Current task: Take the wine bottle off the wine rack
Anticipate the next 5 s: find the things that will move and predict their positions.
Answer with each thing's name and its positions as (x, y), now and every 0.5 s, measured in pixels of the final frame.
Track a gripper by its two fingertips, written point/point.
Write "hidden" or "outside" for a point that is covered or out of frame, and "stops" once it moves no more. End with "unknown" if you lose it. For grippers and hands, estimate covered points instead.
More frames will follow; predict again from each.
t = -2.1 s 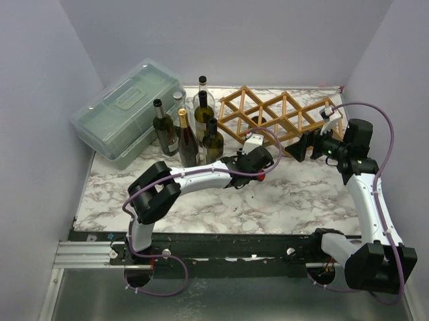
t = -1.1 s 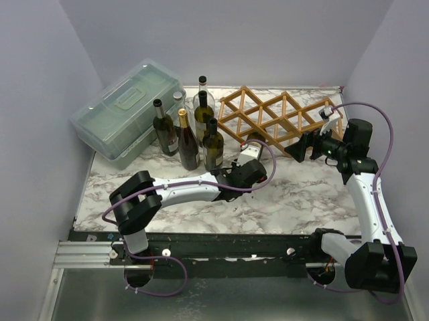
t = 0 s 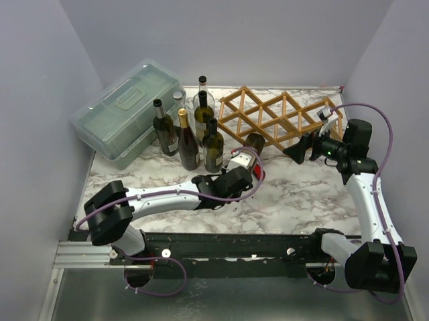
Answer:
dark green wine bottle: (247, 159) (246, 167) (247, 182) (248, 190) (247, 191) (248, 193) (249, 194) (249, 196) (249, 197) (250, 200) (251, 204)
robot's left gripper: (232, 186)/(239, 189) (230, 192)/(236, 195) (227, 204)/(232, 208) (225, 208)/(229, 213) (224, 209)/(228, 215) (223, 212)/(228, 217) (225, 211)/(230, 216) (225, 212)/(229, 216) (226, 213)/(230, 217) (226, 214)/(230, 218) (229, 203)/(241, 216)
robot's right gripper: (285, 150)/(300, 141) (284, 151)/(298, 142) (282, 154)/(294, 143) (278, 170)/(283, 151) (268, 193)/(263, 166) (260, 200)/(249, 175) (256, 205)/(244, 182) (255, 205)/(243, 184) (254, 203)/(244, 185) (254, 206)/(245, 188) (256, 211)/(248, 193)

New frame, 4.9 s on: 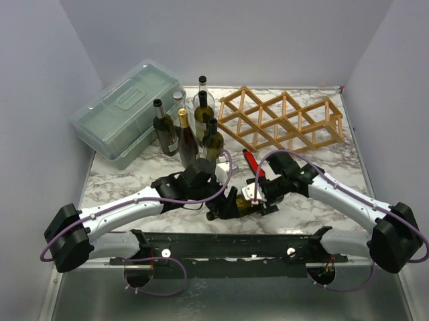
dark green wine bottle: (251, 204) (251, 203) (251, 199) (249, 195) (247, 191) (246, 189) (246, 189) (246, 189) (246, 189) (245, 189) (240, 192)
robot's left gripper: (229, 204)/(240, 215) (223, 192)/(237, 207) (208, 177)/(223, 190) (197, 171)/(209, 183) (198, 169)/(210, 181) (207, 168)/(218, 178) (216, 165)/(228, 175) (221, 167)/(231, 175) (227, 168)/(230, 172) (225, 168)/(229, 172) (224, 171)/(228, 174)
robot's right gripper: (256, 211)/(248, 193) (256, 212)/(249, 193) (257, 210)/(251, 191) (254, 208)/(249, 190) (250, 206)/(246, 188) stops

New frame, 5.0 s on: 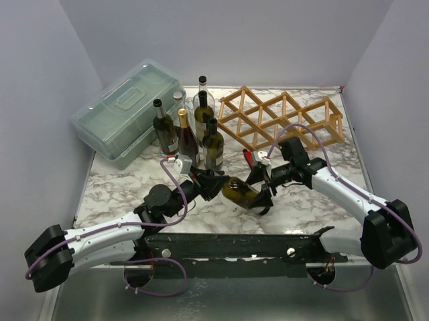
dark green wine bottle: (240, 192) (228, 194) (212, 190) (195, 182) (180, 175) (169, 168) (164, 164) stops
robot's left gripper: (224, 171)/(228, 174) (219, 171)/(224, 175) (210, 165)/(215, 170) (192, 157)/(199, 161) (176, 152)/(184, 154) (162, 145)/(170, 146) (153, 139)/(161, 139) (153, 137)/(161, 137) (154, 134)/(164, 134) (149, 131)/(168, 131) (142, 132)/(169, 135)

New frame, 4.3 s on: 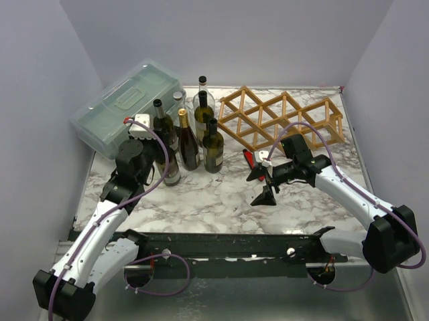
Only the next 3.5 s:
robot's left gripper: (154, 132)/(167, 133) (145, 130)/(171, 132) (145, 140)/(171, 146) (168, 152)/(188, 160) (208, 169)/(226, 184) (206, 181)/(226, 190) (199, 178)/(219, 184) (193, 183)/(213, 189)
robot's right gripper: (251, 203)/(247, 180) (251, 203)/(247, 180) (254, 199)/(251, 176) (262, 187)/(263, 164) (265, 173)/(271, 154) (271, 148)/(286, 135) (282, 140)/(302, 133) (285, 141)/(304, 138)

